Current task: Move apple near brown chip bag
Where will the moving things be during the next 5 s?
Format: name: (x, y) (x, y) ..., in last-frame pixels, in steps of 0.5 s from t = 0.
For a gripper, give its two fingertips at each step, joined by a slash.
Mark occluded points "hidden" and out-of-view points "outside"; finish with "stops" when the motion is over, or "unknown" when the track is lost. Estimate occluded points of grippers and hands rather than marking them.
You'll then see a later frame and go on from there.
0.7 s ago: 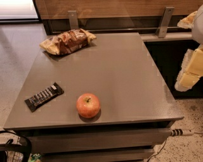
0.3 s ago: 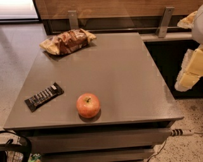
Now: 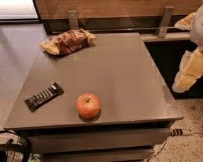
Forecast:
robot gripper: (176, 26)/(175, 89) (161, 34)/(163, 96) (142, 43)/(145, 103) (120, 52)/(126, 110) (108, 58)/(115, 115) (102, 64)/(109, 120) (96, 69)/(102, 125) (95, 72)/(99, 126) (91, 75)/(95, 127) (87, 80)/(91, 125) (83, 91)/(84, 117)

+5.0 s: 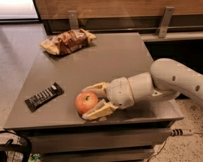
red apple: (87, 103) (87, 100) (87, 97) (89, 85) (94, 56) (100, 29) (101, 19) (98, 19) (95, 26) (94, 33) (95, 40)
robot gripper: (83, 91)/(84, 117) (83, 88)/(84, 114) (83, 85)/(84, 110) (84, 74)/(85, 98) (89, 46)/(89, 66) (95, 23)/(93, 37) (95, 15)/(92, 25) (93, 16)/(90, 24) (91, 23)/(88, 31) (90, 30)/(87, 39) (91, 37)/(88, 45)

